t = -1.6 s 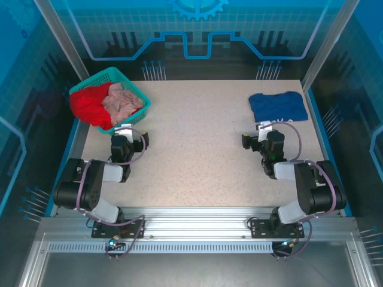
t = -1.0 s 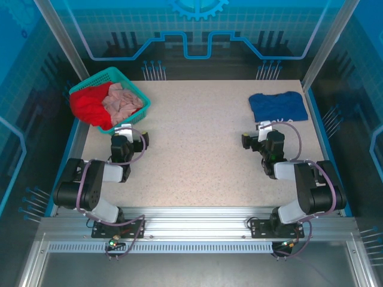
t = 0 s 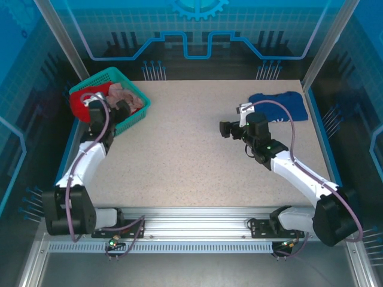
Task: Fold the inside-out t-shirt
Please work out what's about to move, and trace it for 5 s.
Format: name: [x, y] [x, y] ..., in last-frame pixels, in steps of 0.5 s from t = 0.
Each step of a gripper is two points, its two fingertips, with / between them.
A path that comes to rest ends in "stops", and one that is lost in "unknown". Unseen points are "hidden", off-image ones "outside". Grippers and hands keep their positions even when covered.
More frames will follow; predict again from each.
red t-shirt: [93, 106] [94, 106] [94, 106] [94, 105] [99, 98] [138, 77] [190, 108] [208, 132] stops
pink garment: [121, 103] [121, 103] [121, 103] [121, 103] [122, 106] [125, 114] [129, 113] [129, 113] [129, 113] [125, 111] [117, 109]
robot's left gripper: [105, 115]/[122, 105] [78, 118]/[94, 104] [82, 114]/[93, 107] [83, 107]/[86, 106] [83, 79]/[84, 79] [127, 19]/[128, 19] [202, 66]/[203, 66] [142, 98]/[158, 95] [121, 109]/[136, 107] [101, 96]/[101, 96] [84, 88]/[100, 81]
robot's right gripper: [224, 122]/[245, 118] [218, 129]/[239, 125] [215, 132]/[235, 128] [212, 134]/[231, 130] [213, 132]/[232, 128] [229, 117]/[250, 114] [250, 114]/[274, 114] [238, 124]/[260, 122] [229, 127]/[251, 124] stops

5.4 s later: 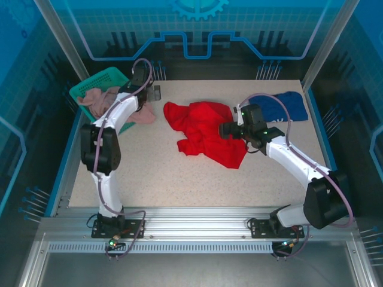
red t-shirt: [208, 132] [208, 132] [208, 132] [208, 132] [207, 126] [206, 116] [207, 111] [208, 108] [204, 118] stops
pink garment: [115, 108] [114, 108] [102, 111] [97, 113] stops
green plastic basket: [110, 101] [109, 101] [101, 103] [96, 104] stops
robot's left gripper: [133, 95]/[153, 93] [132, 97]/[143, 96] [127, 112]/[132, 112] [114, 104]/[132, 105] [180, 135]/[195, 137] [186, 134]/[187, 134] [142, 69]/[143, 69] [152, 71]/[152, 71] [154, 113]/[170, 109] [161, 147]/[177, 144] [180, 150]/[181, 149]
robot's right gripper: [223, 128]/[243, 126] [223, 130]/[243, 128] [219, 133]/[239, 130] [224, 137]/[241, 136] [234, 146]/[239, 146] [243, 118]/[243, 118] [283, 61]/[283, 61] [267, 54]/[267, 54] [230, 125]/[243, 124] [243, 147]/[252, 147] [245, 135]/[245, 135]

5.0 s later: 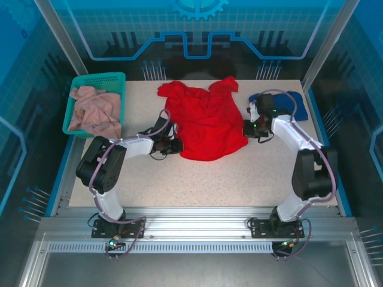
red t-shirt: [204, 120] [216, 94] [201, 72] [185, 50] [200, 95] [199, 119] [198, 129] [198, 129] [197, 128] [194, 123] [194, 123]
robot's left gripper: [180, 149]/[181, 149] [147, 71]/[147, 71] [135, 53]/[136, 53] [100, 5]/[101, 5] [164, 139]/[164, 139] [179, 159]/[191, 163] [226, 177]/[231, 187] [230, 176]/[232, 181] [227, 175]/[227, 175] [214, 143]/[214, 143] [211, 137]/[211, 137]
robot's right gripper: [245, 134]/[245, 134] [278, 66]/[278, 66] [281, 58]/[281, 58] [272, 14]/[272, 14] [254, 122]/[254, 122] [253, 140]/[263, 142] [259, 137]/[269, 140] [259, 137]/[269, 140] [259, 139]/[269, 142] [237, 151]/[246, 150] [216, 162]/[223, 159]

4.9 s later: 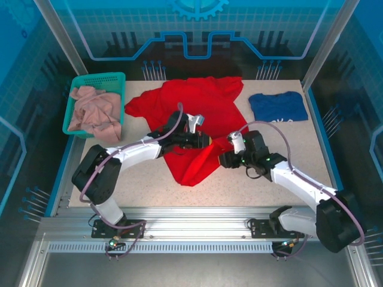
red t-shirt: [194, 123] [194, 121] [194, 121] [192, 121] [193, 123] [201, 126] [193, 130] [189, 132] [193, 133] [192, 137] [194, 138]
robot's left gripper: [211, 142]/[211, 142] [209, 125]/[209, 125] [205, 127]/[205, 127] [218, 120]/[218, 120] [216, 113]/[216, 113] [213, 114]/[214, 114] [207, 101]/[207, 101] [197, 96]/[197, 96] [157, 88]/[157, 88] [142, 106]/[142, 106] [132, 129]/[132, 129]
robot's right gripper: [220, 157]/[228, 154] [203, 158]/[208, 154] [206, 143]/[210, 141] [197, 136]/[203, 133] [188, 144]/[196, 138] [186, 135]/[200, 127] [189, 144]/[203, 137] [191, 148]/[201, 144] [200, 151]/[200, 150] [193, 133]/[193, 133] [207, 101]/[207, 101]

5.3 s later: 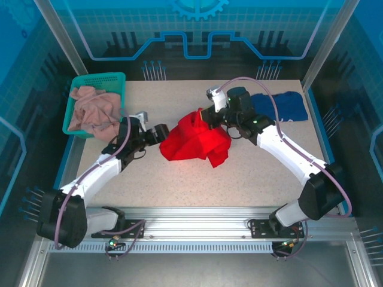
red t-shirt: [197, 139] [197, 138] [194, 129] [198, 143] [201, 145] [197, 140] [199, 149] [201, 155] [201, 155] [205, 151] [205, 152]
robot's left gripper: [152, 134]/[166, 129] [188, 127]/[188, 127] [164, 127]/[165, 127] [166, 152]/[178, 152] [189, 147]/[195, 149] [154, 101]/[154, 101] [159, 164]/[168, 163] [167, 156]/[181, 157] [165, 158]/[179, 158] [189, 153]/[189, 153] [177, 146]/[179, 147]
robot's right gripper: [201, 112]/[201, 112] [202, 113]/[202, 113] [204, 92]/[204, 92] [218, 166]/[218, 166] [221, 159]/[221, 159] [225, 108]/[225, 108] [221, 177]/[225, 176] [199, 171]/[209, 164] [197, 158]/[197, 158] [205, 137]/[206, 137] [206, 148]/[209, 144]

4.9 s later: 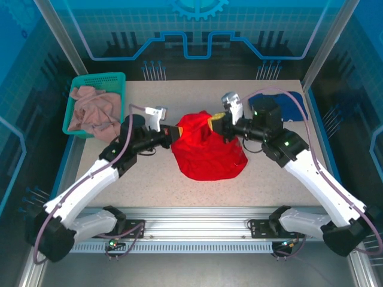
red t-shirt: [207, 148] [200, 162] [201, 163] [202, 162] [203, 157] [203, 151] [205, 155] [205, 155] [204, 155] [202, 153] [202, 152]
robot's left gripper: [182, 129]/[182, 129] [167, 164]/[180, 165] [177, 157]/[187, 159] [185, 154]/[186, 154] [178, 149]/[178, 149] [167, 129]/[168, 129] [171, 148]/[183, 150] [183, 160]/[192, 161] [185, 141]/[185, 141] [176, 138]/[176, 138] [177, 127]/[177, 127]
robot's right gripper: [209, 120]/[209, 120] [207, 175]/[214, 169] [199, 165]/[208, 161] [197, 160]/[204, 157] [200, 148]/[200, 148] [204, 124]/[204, 124] [200, 133]/[200, 133] [200, 132]/[200, 132] [200, 114]/[210, 112] [209, 181]/[223, 171] [228, 131]/[229, 131]

